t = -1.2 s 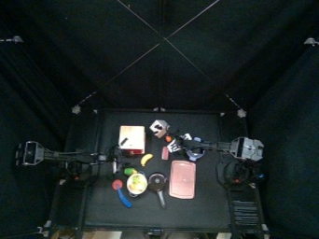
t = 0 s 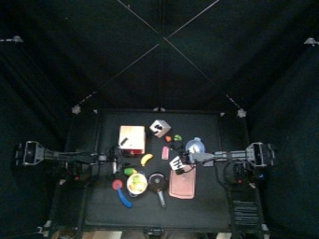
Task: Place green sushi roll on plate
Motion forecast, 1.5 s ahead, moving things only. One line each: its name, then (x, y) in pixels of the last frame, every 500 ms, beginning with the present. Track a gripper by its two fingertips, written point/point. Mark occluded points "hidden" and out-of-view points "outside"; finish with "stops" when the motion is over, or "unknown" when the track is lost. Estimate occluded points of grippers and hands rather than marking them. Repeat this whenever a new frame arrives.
green sushi roll: (176, 163) (181, 170) (181, 174) (179, 175)
robot's right gripper: (172, 165)/(179, 161) (176, 172)/(184, 170) (179, 175)/(187, 174) (178, 175)/(186, 175)

